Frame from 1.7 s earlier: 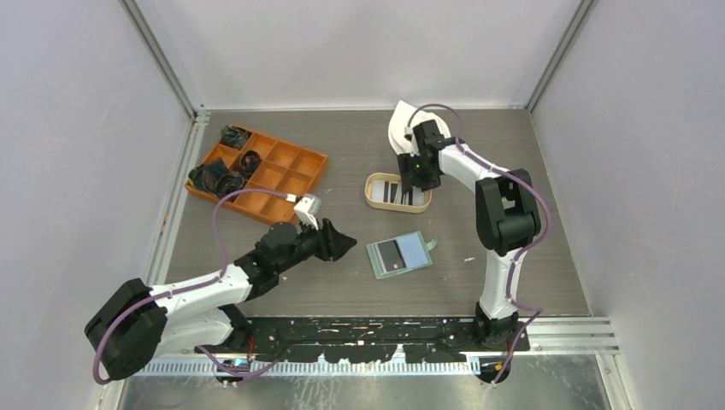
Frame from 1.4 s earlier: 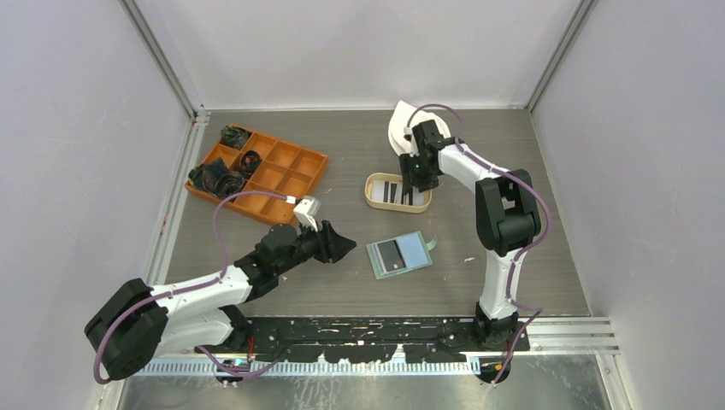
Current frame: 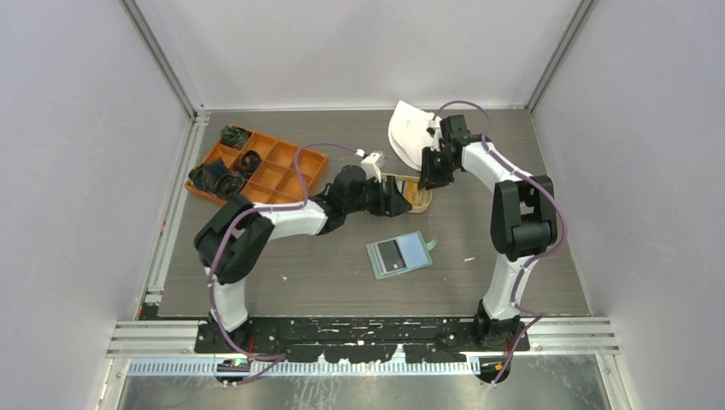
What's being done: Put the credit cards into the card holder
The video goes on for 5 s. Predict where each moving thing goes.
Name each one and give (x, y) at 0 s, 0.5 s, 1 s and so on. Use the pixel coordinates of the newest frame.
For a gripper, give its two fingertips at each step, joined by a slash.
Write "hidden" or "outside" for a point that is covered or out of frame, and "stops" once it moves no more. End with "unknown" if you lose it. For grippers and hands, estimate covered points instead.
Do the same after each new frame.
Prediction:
black credit card: hidden hidden hidden hidden hidden hidden hidden (401, 186) (400, 188) (396, 195) (389, 204)
robot's left gripper: (398, 204)/(411, 206) (408, 203)/(422, 203) (409, 200)/(421, 200) (407, 188)/(418, 188) (410, 186)/(423, 183) (414, 182)/(422, 179) (410, 179)/(417, 174) (400, 173)/(409, 172) (384, 173)/(395, 174) (387, 198)/(399, 195) (397, 200)/(409, 195)
robot's right gripper: (419, 188)/(425, 188) (417, 188)/(423, 188) (418, 187)/(424, 188) (418, 188)/(424, 189) (421, 188)/(427, 188) (421, 187)/(427, 188) (421, 186)/(426, 187) (429, 177)/(445, 177) (434, 183)/(437, 184) (430, 198)/(432, 198) (422, 203)/(426, 204)

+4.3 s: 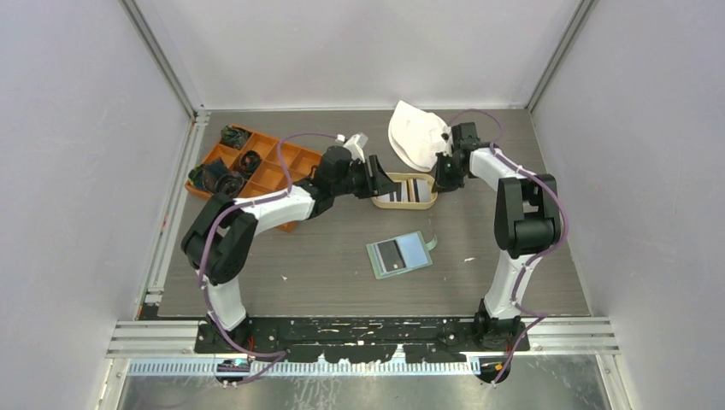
beige oval card tray: (404, 191) (396, 200) (392, 204) stops
black credit card: (399, 191) (392, 201) (388, 205) (387, 205) hidden hidden hidden hidden (386, 205) stops
robot's left gripper: (386, 189)/(398, 187) (392, 204)/(404, 199) (397, 204)/(409, 199) (403, 201)/(411, 197) (416, 202)/(421, 199) (412, 206)/(420, 202) (407, 204)/(413, 201) (406, 203)/(413, 200) (408, 205)/(415, 201) (408, 204)/(413, 202) (404, 204)/(408, 202)
robot's right gripper: (433, 191)/(435, 192) (423, 203)/(427, 204) stops

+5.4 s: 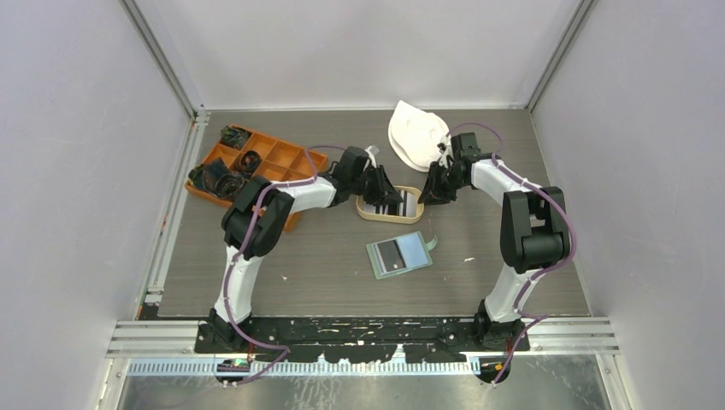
robot's left gripper: (398, 201)/(402, 199) (399, 200)/(402, 198) (401, 202)/(403, 201) (401, 201)/(402, 200) (400, 202)/(402, 201) (399, 204)/(401, 202) (397, 202)/(399, 201) (397, 202)/(398, 201) (397, 202)/(398, 201) (394, 202)/(395, 201) (384, 194)/(385, 194)

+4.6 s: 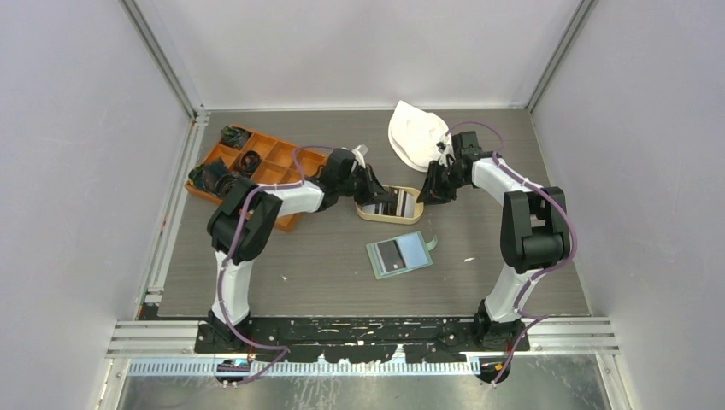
black credit card: (385, 204) (381, 203) (374, 213) (370, 219) (368, 219) (366, 225) (365, 234) (373, 245) (381, 255) stops
robot's left gripper: (391, 199)/(392, 199) (380, 197)/(381, 197) (367, 209)/(367, 209) (362, 215)/(362, 216) (362, 218)/(364, 220) (366, 215)/(366, 215) (360, 229)/(360, 229) (371, 249)/(371, 249) (376, 248)/(377, 248) (376, 244)/(376, 244) (373, 252)/(374, 251)
robot's right gripper: (417, 201)/(423, 203) (419, 185)/(426, 185) (400, 216)/(408, 198) (378, 242)/(380, 226) (373, 231)/(373, 231) (373, 237)/(373, 237) (399, 238)/(401, 222) (425, 232)/(425, 228) (423, 241)/(423, 237) (414, 250)/(413, 244) (413, 249)/(413, 243)

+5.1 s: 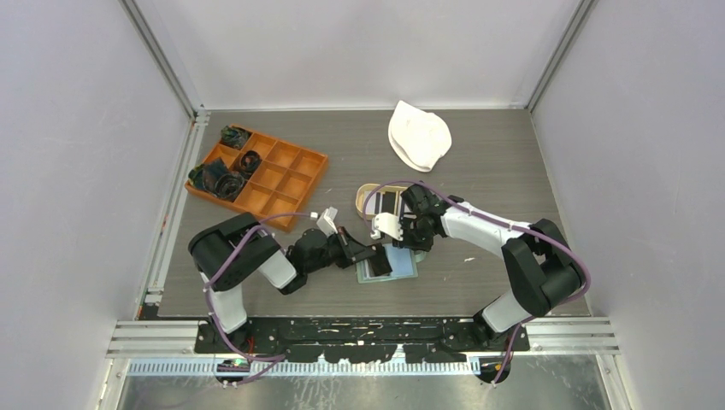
robot's left gripper: (374, 251)/(374, 251) (375, 252)/(376, 251) (376, 254)/(377, 253) (378, 254)/(378, 254) (380, 255)/(381, 254) (385, 255)/(385, 255) stops
robot's right gripper: (413, 249)/(413, 243) (413, 249)/(413, 243) (413, 249)/(413, 243) (413, 248)/(413, 242) (413, 249)/(413, 242) (413, 249)/(413, 242) (413, 250)/(413, 237) (383, 262)/(383, 261) (376, 267)/(376, 266) (383, 263)/(382, 262) (395, 257)/(394, 256)

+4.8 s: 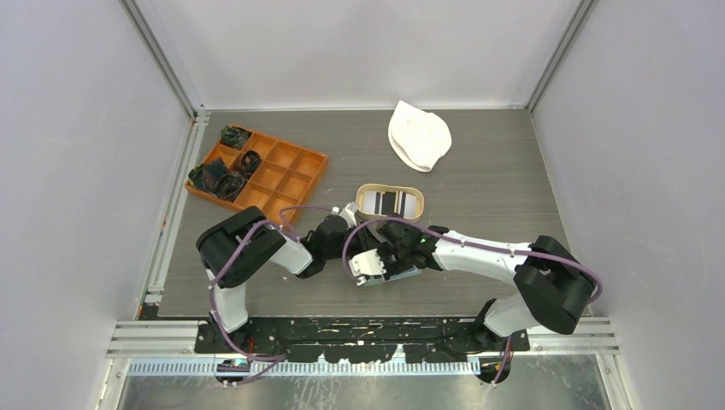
pale green card holder: (390, 264) (390, 264) (390, 264) (390, 264) (394, 263) (399, 263) (400, 263) (401, 263) (405, 263) (407, 265) (411, 266)
robot's left gripper: (388, 253)/(391, 251) (383, 252)/(386, 251) (361, 245)/(365, 246) (342, 267)/(356, 267) (362, 261)/(371, 259) (376, 258)/(380, 256) (367, 261)/(374, 259) (370, 265)/(381, 262) (378, 266)/(386, 264) (383, 265)/(389, 264) (392, 262)/(397, 262)
robot's right gripper: (389, 260)/(388, 259) (399, 258)/(399, 255) (401, 260)/(400, 255) (410, 262)/(408, 256) (411, 263)/(410, 258) (410, 260)/(409, 256) (422, 248)/(423, 243) (427, 254)/(427, 250) (427, 255)/(427, 250) (426, 259)/(426, 254) (422, 261)/(422, 257)

